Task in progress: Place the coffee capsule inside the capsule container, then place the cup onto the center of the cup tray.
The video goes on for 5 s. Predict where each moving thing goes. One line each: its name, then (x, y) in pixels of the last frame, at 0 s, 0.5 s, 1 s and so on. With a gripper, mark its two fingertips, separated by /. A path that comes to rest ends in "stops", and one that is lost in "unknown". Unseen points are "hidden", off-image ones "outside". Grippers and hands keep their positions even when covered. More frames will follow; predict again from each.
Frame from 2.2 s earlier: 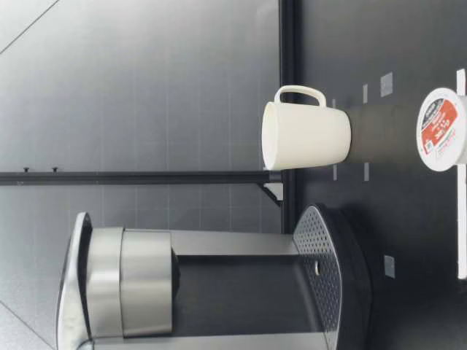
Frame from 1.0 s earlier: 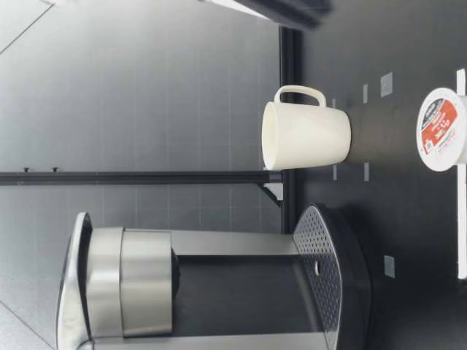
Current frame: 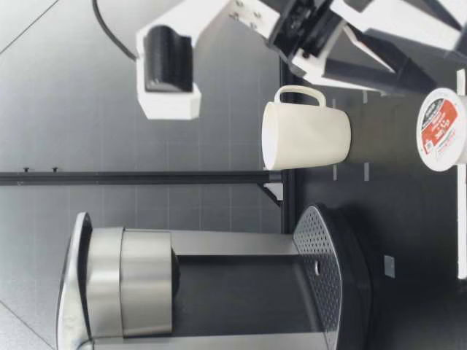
white coffee capsule: (448, 130) (448, 130) (448, 130) (404, 140) (349, 152) (301, 82) (280, 37) (277, 18) (279, 16) (275, 20) (270, 23)
silver coffee machine lid: (91, 283) (91, 283) (91, 283) (91, 283) (91, 283) (91, 283) (91, 283) (91, 283) (86, 283) (78, 284) (70, 285)
left gripper: outside outside outside outside outside (66, 284)/(67, 287) (79, 248)/(81, 252) (92, 236)/(95, 239) (81, 238)/(84, 241) (59, 242)/(61, 246) (36, 247)/(39, 251)
right gripper: (466, 66)/(435, 89) (466, 96)/(433, 113) (466, 127)/(431, 137) (410, 142)/(382, 148) (339, 153)/(321, 155) (283, 82)/(269, 83) (260, 24)/(244, 29) (254, 2)/(237, 9) (255, 1)/(237, 7) (252, 2)/(235, 9) (249, 4)/(233, 10)

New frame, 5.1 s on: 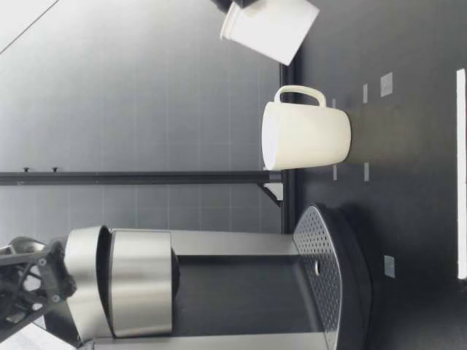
white coffee capsule: (269, 23) (255, 31) (240, 39) (215, 50) (107, 102) (29, 151) (27, 201) (61, 230) (77, 240) (87, 247) (95, 253)
silver coffee machine lid: (69, 285) (60, 287) (49, 289) (40, 292) stops
left gripper: (31, 248)/(34, 252) (16, 265)/(19, 269) (2, 287)/(4, 290) outside outside outside outside outside outside outside outside
right gripper: (249, 4)/(232, 10) (235, 13)/(220, 18) (220, 22)/(208, 26) (195, 33)/(187, 36) (87, 89)/(100, 85) (20, 147)/(26, 140) (21, 205)/(27, 197) (54, 239)/(62, 229) (72, 248)/(78, 238) (80, 256)/(86, 244) (84, 263)/(89, 250)

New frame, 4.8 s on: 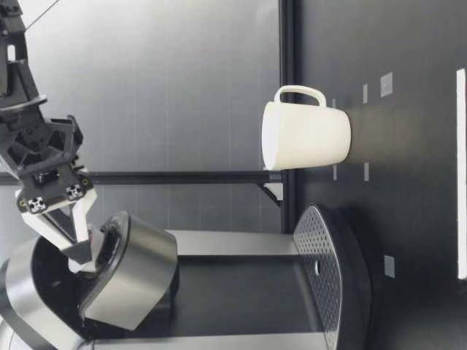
white coffee capsule: (95, 253) (97, 254) (101, 256) (102, 256) (102, 257) (103, 258) hidden hidden hidden hidden hidden
silver coffee machine lid: (38, 292) (38, 292) (38, 292) (38, 292) (40, 292) (41, 291) (57, 287) (66, 285) (81, 284) (91, 283) (91, 283)
left gripper: outside outside outside outside outside outside (2, 328)/(4, 331) (7, 307)/(9, 309) (27, 281)/(30, 283) (11, 260)/(14, 262) outside
right gripper: (86, 262)/(91, 250) (79, 264)/(85, 249) (64, 243)/(69, 232) (50, 211)/(54, 205) outside outside outside outside outside outside (76, 99)/(79, 98)

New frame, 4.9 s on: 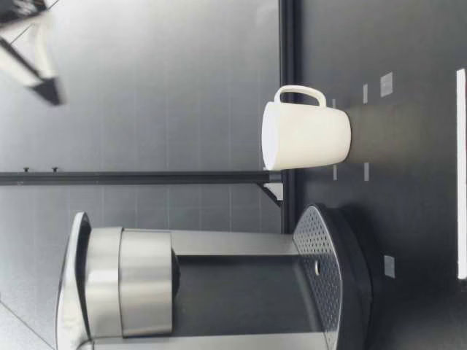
cream mug: (305, 132) (305, 132) (305, 132) (305, 132) (305, 132) (305, 132) (305, 132) (303, 135) (284, 159) (264, 204) (270, 231)
right gripper: (58, 104)/(62, 101) (151, 83)/(146, 87) (232, 90)/(224, 100) (258, 90)/(248, 100) (282, 91)/(271, 99) (295, 93)/(284, 99) (304, 95)/(296, 99) (306, 100)/(303, 103) (288, 125)/(287, 126) (269, 170)/(268, 172) (275, 198)/(276, 200)

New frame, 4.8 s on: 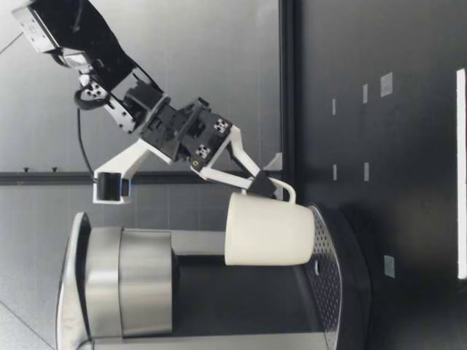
cream mug: (269, 227) (273, 237) (278, 246) (279, 249) (280, 251) stops
left gripper: outside outside outside outside outside outside (23, 303)/(26, 306) (37, 290)/(40, 293) (51, 282)/(53, 286) (56, 279)/(59, 282) (57, 278)/(59, 281)
right gripper: (273, 193)/(274, 196) (277, 204)/(279, 207) (281, 211)/(284, 213) (276, 209)/(281, 208) (271, 207)/(277, 203) (257, 189)/(263, 183) (228, 144)/(232, 141) (206, 125)/(209, 121) (195, 119)/(199, 116) stops

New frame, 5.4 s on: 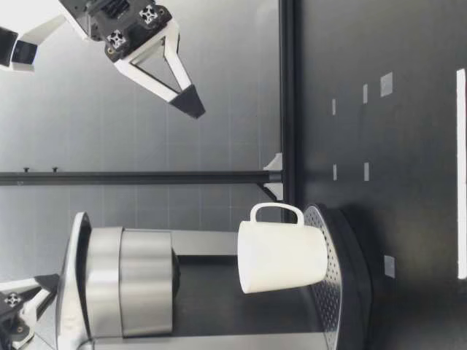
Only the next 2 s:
left gripper: (58, 276)/(61, 280) (54, 266)/(56, 270) (49, 255)/(52, 260) (57, 258)/(60, 263) (59, 257)/(62, 262)

